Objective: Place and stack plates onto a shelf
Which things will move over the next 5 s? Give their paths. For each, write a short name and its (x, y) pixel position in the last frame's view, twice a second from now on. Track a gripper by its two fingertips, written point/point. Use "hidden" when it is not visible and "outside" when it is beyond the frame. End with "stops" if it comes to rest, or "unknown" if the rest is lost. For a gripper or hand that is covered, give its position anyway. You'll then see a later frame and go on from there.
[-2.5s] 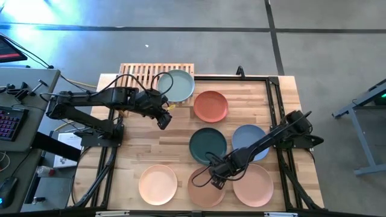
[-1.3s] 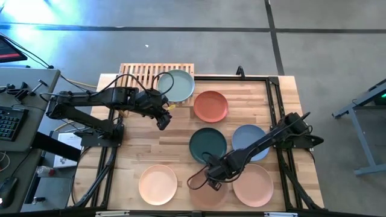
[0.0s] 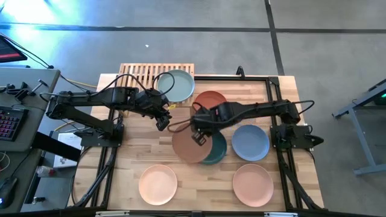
dusty terracotta plate: (192, 143) (190, 132) (187, 128) (187, 129) (186, 129) (184, 128) (182, 127) (182, 118) (177, 82) (172, 58) (173, 62)
robot's left gripper: (170, 114)/(171, 117) (170, 114)/(171, 117) (171, 114)/(173, 117) (172, 114)/(174, 117) (172, 115)/(173, 116) (172, 115)/(172, 115) (172, 114)/(172, 114) (171, 103)/(171, 103) (162, 70)/(162, 70) (153, 47)/(153, 47) (156, 60)/(156, 60)
robot's right gripper: (205, 129)/(205, 129) (204, 117)/(204, 117) (200, 114)/(200, 114) (200, 114)/(200, 114) (199, 114)/(199, 114) (198, 116)/(198, 116) (197, 117)/(200, 114) (203, 100)/(207, 97) (208, 90)/(212, 87) (213, 83)/(216, 79) (217, 80)/(221, 76)

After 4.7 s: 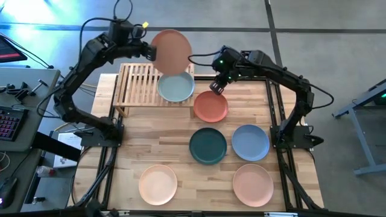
dusty terracotta plate: (171, 52) (174, 67) (175, 78) (176, 82) stops
robot's left gripper: (153, 47)/(153, 47) (158, 65)/(158, 65) (158, 72)/(158, 72) (160, 74)/(160, 74) (159, 75)/(160, 75) (160, 76)/(162, 77) (153, 78)/(155, 79) (150, 110)/(152, 112) (145, 135)/(146, 138) (147, 149)/(148, 152) (147, 158)/(148, 161)
robot's right gripper: (215, 81)/(218, 77) (217, 80)/(221, 76) (218, 80)/(221, 76) (218, 80)/(221, 76) (218, 80)/(221, 76) (217, 80)/(221, 77) (217, 90)/(220, 86) (213, 102)/(216, 98) (211, 116)/(215, 113) (211, 120)/(215, 117) (208, 122)/(212, 119)

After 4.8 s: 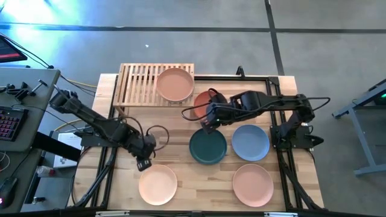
cream plate: (158, 184) (158, 184) (159, 184) (159, 184) (160, 184) (164, 172) (169, 148) (171, 122) (172, 100) (174, 82) (174, 75)
robot's left gripper: (147, 156)/(148, 159) (150, 160)/(150, 163) (154, 163)/(155, 166) (155, 165)/(156, 167) (155, 166)/(155, 166) (158, 156)/(158, 156) (159, 133)/(159, 133) (158, 112)/(158, 112) (155, 89)/(155, 89) (153, 74)/(153, 74) (154, 69)/(154, 69)
robot's right gripper: (209, 120)/(214, 118) (207, 123)/(212, 120) (207, 123)/(212, 120) (208, 123)/(212, 120) (208, 123)/(212, 120) (208, 123)/(212, 120) (201, 109)/(205, 106) (188, 85)/(191, 81) (185, 60)/(188, 55) (187, 52)/(191, 46) (190, 53)/(194, 47)

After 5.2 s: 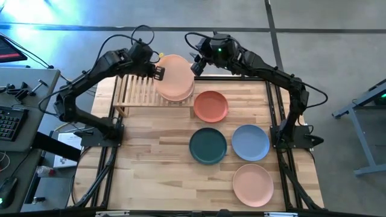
cream plate: (174, 75) (176, 81) (175, 82) stops
robot's left gripper: (155, 70)/(155, 70) (158, 76)/(158, 76) (158, 77)/(158, 77) (157, 77)/(159, 78) (158, 71)/(160, 71) (164, 77)/(166, 78) (164, 80)/(167, 80) (164, 76)/(167, 77) (161, 87)/(163, 88) (153, 107)/(154, 109) (153, 118)/(154, 121)
robot's right gripper: (191, 53)/(195, 47) (192, 56)/(196, 50) (192, 57)/(197, 51) (193, 58)/(197, 52) (194, 60)/(198, 54) (195, 61)/(199, 55) (195, 61)/(199, 55) (195, 61)/(199, 55) (202, 79)/(206, 74) (209, 111)/(214, 107) (221, 144)/(227, 140)

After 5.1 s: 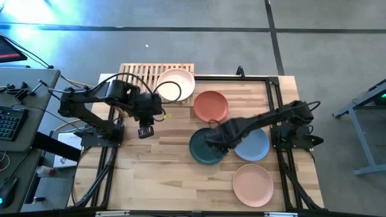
blue plate: (250, 142) (250, 142) (250, 142) (250, 142) (252, 143) (253, 140) (245, 127) (227, 115) (212, 109) (200, 105) (198, 107)
robot's left gripper: (153, 120)/(153, 123) (152, 123)/(153, 126) (152, 124)/(153, 127) (152, 123)/(153, 126) (153, 121)/(154, 124) (153, 121)/(154, 124) (154, 113)/(155, 116) (153, 104)/(155, 106) (151, 102)/(155, 105) (160, 98)/(164, 99) (170, 97)/(174, 98)
robot's right gripper: (225, 149)/(230, 145) (234, 157)/(239, 153) (238, 157)/(243, 153) (239, 157)/(242, 155) (241, 157)/(241, 157) (242, 151)/(242, 151) (234, 141)/(234, 141) (222, 124)/(222, 124) (219, 116)/(219, 116) stops

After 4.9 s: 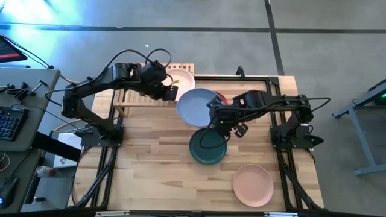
blue plate: (198, 107) (198, 106) (197, 104) (193, 105) (188, 107) (169, 93) (148, 77) (139, 73) (138, 76) (137, 79) (136, 81)
robot's left gripper: (169, 96)/(173, 97) (175, 98)/(179, 98) (177, 98)/(179, 99) (178, 98)/(178, 98) (170, 97)/(170, 97) (150, 86)/(150, 86) (125, 74)/(126, 74) (118, 74)/(118, 74) (117, 82)/(117, 82) (118, 85)/(118, 85) (118, 86)/(119, 86)
robot's right gripper: (218, 119)/(218, 119) (218, 118)/(218, 118) (216, 116)/(216, 116) (215, 114)/(214, 114) (216, 116)/(213, 110) (220, 115)/(217, 109) (220, 114)/(217, 107) (217, 106)/(215, 99) stops

